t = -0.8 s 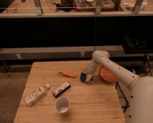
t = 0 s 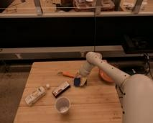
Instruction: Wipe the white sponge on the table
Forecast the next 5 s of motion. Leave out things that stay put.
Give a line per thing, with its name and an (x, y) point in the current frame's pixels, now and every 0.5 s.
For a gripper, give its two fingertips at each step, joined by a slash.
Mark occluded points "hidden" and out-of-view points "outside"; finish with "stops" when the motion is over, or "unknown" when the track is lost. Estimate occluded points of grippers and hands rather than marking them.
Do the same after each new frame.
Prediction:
dark blue sponge: (80, 82) (84, 87) (85, 88) (86, 87) (86, 86) (87, 85) (87, 84) (87, 83) (88, 82) (84, 83) (88, 85)
robot's right gripper: (77, 80)/(76, 80) (80, 86)/(80, 85) (89, 86)/(89, 85) (87, 80)/(86, 79) (87, 81)/(85, 77) (88, 82)/(85, 78) (87, 82)/(85, 78) (87, 82)/(85, 77) (86, 81)/(84, 77) (81, 81)/(81, 80) (81, 85)/(80, 84)

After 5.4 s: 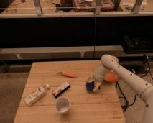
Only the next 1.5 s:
dark blue sponge: (92, 86) (88, 85) (84, 83) (82, 82)
robot's right gripper: (90, 85)/(89, 84) (95, 82)/(94, 82) (85, 80)/(84, 79) (78, 83)/(77, 82)

